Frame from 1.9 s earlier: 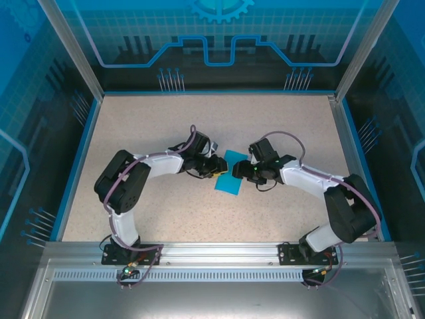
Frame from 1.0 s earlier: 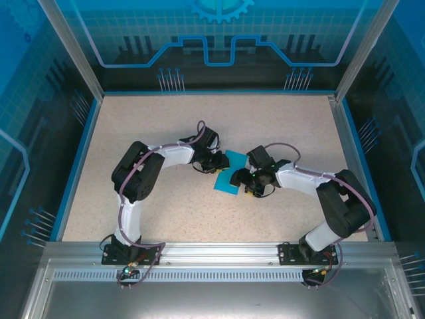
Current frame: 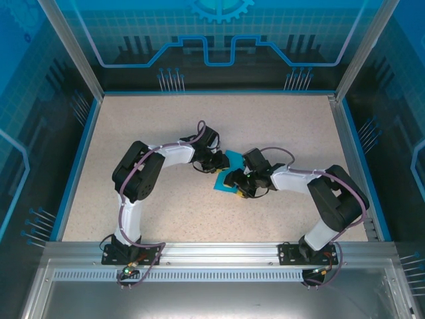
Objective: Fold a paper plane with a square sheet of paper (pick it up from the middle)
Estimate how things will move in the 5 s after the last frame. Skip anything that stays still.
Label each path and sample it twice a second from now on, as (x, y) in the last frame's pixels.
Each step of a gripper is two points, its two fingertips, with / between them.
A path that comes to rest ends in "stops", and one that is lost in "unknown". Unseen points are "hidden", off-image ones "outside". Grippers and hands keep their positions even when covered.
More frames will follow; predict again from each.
blue folded paper: (231, 172) (231, 173) (230, 177) (228, 181) (228, 180) stops
robot's left gripper: (223, 170)/(227, 168) (223, 170)/(227, 168) (222, 169)/(227, 167) (220, 176)/(225, 174) (220, 176)/(225, 174) (221, 175)/(225, 174) (220, 174)/(225, 172) (211, 182)/(215, 180) (212, 191)/(214, 189) (218, 193)/(220, 192) (221, 194)/(224, 193)
robot's right gripper: (225, 185)/(234, 191) (233, 190)/(233, 191) (234, 195)/(234, 195) (235, 198)/(237, 199) (237, 195)/(238, 195) (228, 182)/(228, 182) (224, 181)/(224, 181) (223, 183)/(224, 184) stops

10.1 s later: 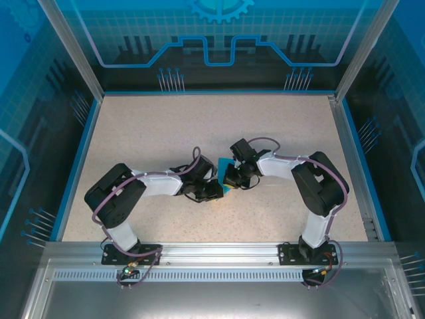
robot's right gripper: (225, 184)/(226, 185) (225, 183)/(226, 184) (225, 183)/(226, 184) (225, 183)/(226, 184) (229, 172)/(233, 174) (225, 183)/(227, 184) (225, 184)/(227, 185) (227, 184)/(229, 184) (229, 182)/(231, 182) (238, 173)/(240, 173) (232, 170)/(234, 171)

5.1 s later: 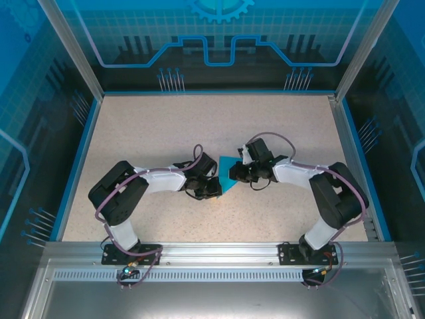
robot's left gripper: (218, 195)/(219, 195) (217, 195)/(219, 194) (224, 182)/(226, 182) (224, 190)/(226, 190) (222, 193)/(224, 193) (215, 200)/(216, 200) (221, 189)/(222, 189) (220, 193)/(220, 193) stops
robot's right gripper: (230, 176)/(231, 176) (229, 183)/(231, 183) (230, 182)/(231, 183) (230, 182)/(231, 183) (230, 182)/(231, 183) (230, 182)/(231, 183) (230, 183)/(231, 183) (230, 181)/(231, 181) (230, 180)/(231, 181) (224, 178)/(224, 178) (224, 188)/(224, 188)

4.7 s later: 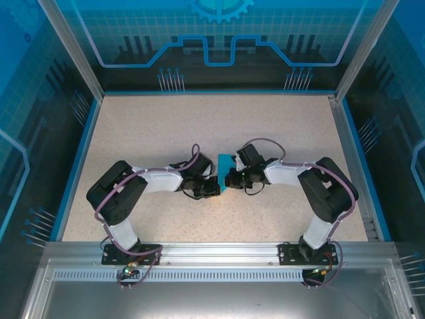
robot's left gripper: (219, 194)/(219, 194) (218, 194)/(218, 194) (218, 195)/(218, 195) (218, 195)/(218, 195) (218, 195)/(218, 195) (218, 195)/(218, 195) (218, 195)/(218, 195) (222, 180)/(227, 179) (223, 178)/(226, 177) (218, 178)/(219, 178) (217, 179)/(218, 179)
robot's right gripper: (226, 184)/(226, 184) (223, 189)/(223, 189) (229, 182)/(229, 182) (236, 172)/(236, 172) (226, 178)/(226, 178) (226, 185)/(226, 185) (243, 172)/(243, 172) (244, 165)/(255, 169) (241, 166)/(254, 172) (234, 171)/(245, 177) (231, 173)/(240, 178)

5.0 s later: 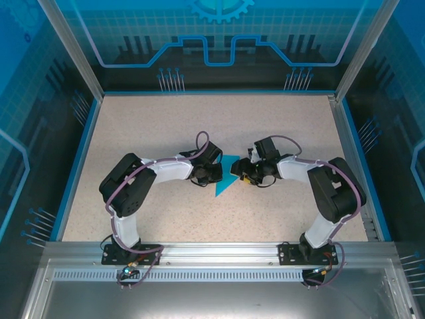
blue folded paper: (227, 172) (227, 172) (227, 172) (229, 168) (232, 160) (228, 162) (229, 167) (229, 170) (229, 173) stops
robot's left gripper: (217, 179)/(218, 179) (217, 179)/(218, 179) (217, 179)/(218, 179) (215, 179)/(218, 178) (201, 161)/(213, 158) (197, 172)/(210, 171) (208, 170)/(219, 176) (214, 176)/(221, 183) (219, 176)/(222, 178) (220, 177)/(222, 178) (220, 180)/(222, 181)
robot's right gripper: (231, 173)/(240, 178) (230, 172)/(239, 178) (226, 171)/(232, 176) (229, 178)/(229, 178) (234, 165)/(234, 165) (221, 163)/(221, 163) (226, 169)/(226, 169) (225, 171)/(225, 171) (224, 172)/(224, 172) (225, 164)/(237, 174) (225, 166)/(237, 173)

